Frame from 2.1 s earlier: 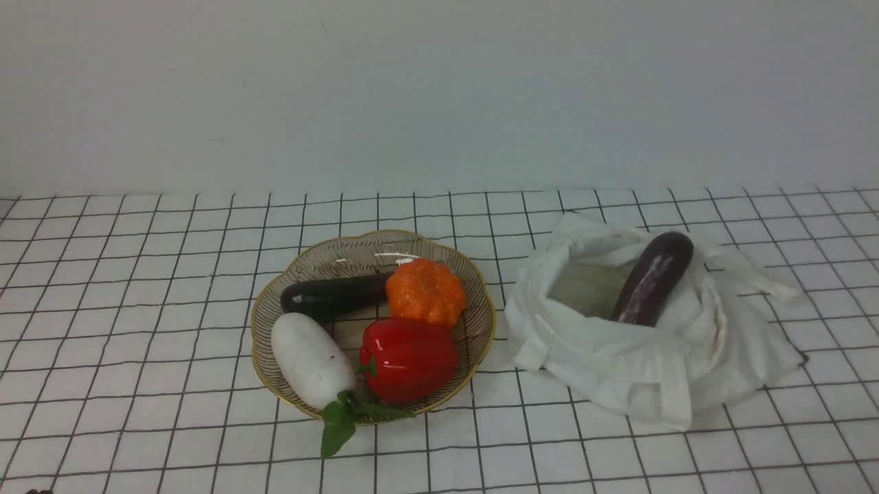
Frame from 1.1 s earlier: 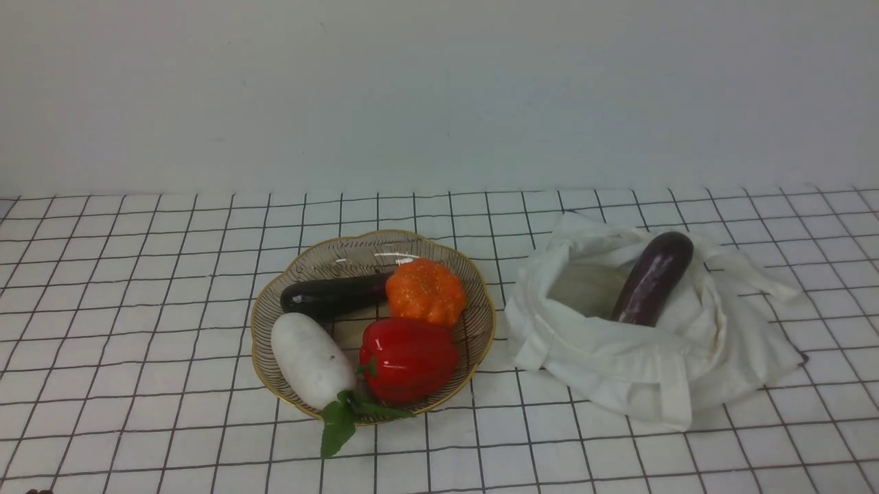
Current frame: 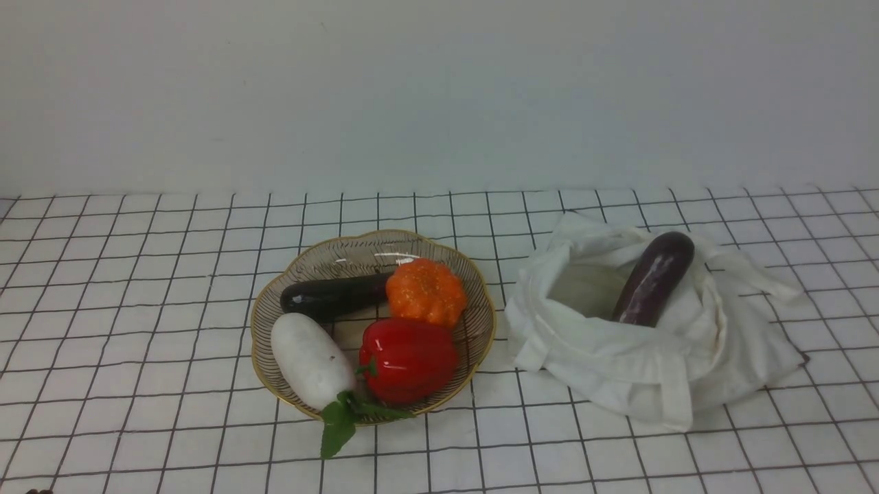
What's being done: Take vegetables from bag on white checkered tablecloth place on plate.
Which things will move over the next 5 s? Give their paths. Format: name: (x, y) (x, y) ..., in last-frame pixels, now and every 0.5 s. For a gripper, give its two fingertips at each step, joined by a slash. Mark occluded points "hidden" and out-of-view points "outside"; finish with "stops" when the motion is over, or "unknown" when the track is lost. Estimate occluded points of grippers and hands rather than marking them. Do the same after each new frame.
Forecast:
purple eggplant with green stem: (648, 288) (648, 288) (648, 288) (648, 288) (661, 248) (580, 168) (374, 257) (351, 285) (353, 311) stops
robot's right gripper: outside outside (709, 250)/(724, 248) (629, 268)/(689, 261) (644, 236)/(687, 230) (578, 87)/(627, 87) (354, 214)/(397, 204) (334, 236)/(374, 230) (325, 247)/(383, 229) (621, 14)/(642, 11) outside

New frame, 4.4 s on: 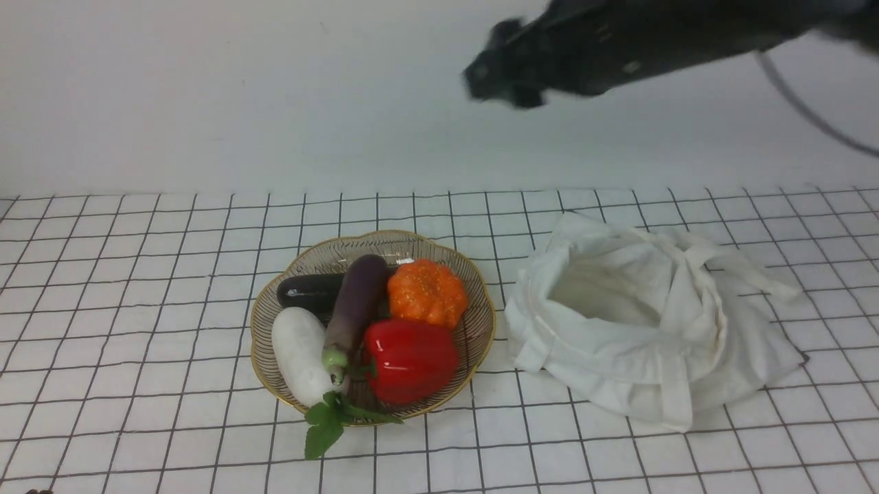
robot's right gripper: (470, 81)/(513, 72) outside outside outside outside outside outside stops

